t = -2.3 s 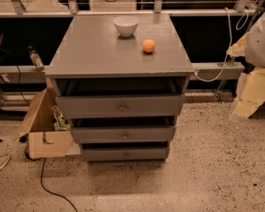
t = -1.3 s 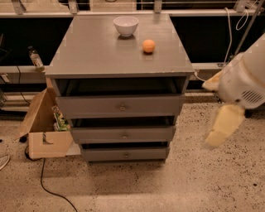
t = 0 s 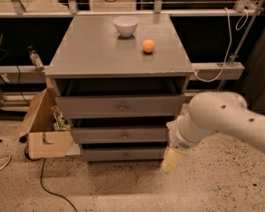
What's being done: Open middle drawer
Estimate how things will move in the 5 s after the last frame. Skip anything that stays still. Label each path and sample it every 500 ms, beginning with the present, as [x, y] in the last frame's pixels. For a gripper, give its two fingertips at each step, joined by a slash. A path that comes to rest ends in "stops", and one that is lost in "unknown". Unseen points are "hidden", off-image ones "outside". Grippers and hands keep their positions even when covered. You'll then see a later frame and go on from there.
robot gripper: [167, 124]/[164, 171] [162, 125]/[159, 168] [160, 126]/[156, 166] [157, 126]/[155, 164] [153, 125]/[153, 161] [150, 125]/[152, 159] [151, 124]/[154, 157] [152, 121]/[156, 153] [153, 119]/[155, 150] [153, 123]/[154, 147] [154, 131]/[154, 146]

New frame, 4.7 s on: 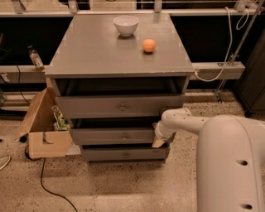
gray wooden drawer: [123, 131] [123, 136] [123, 140] [123, 140] [123, 140] [123, 140] [123, 140] [123, 144] [123, 146] stops
robot gripper: [153, 125]/[154, 147] [154, 133]/[154, 148] [154, 141]/[155, 152] [154, 141]/[155, 152] [154, 141]/[155, 152] [155, 140]/[158, 164] [154, 142]/[159, 172] [154, 150]/[156, 166] [155, 154]/[156, 166] [156, 156]/[157, 170] [158, 154]/[161, 174]

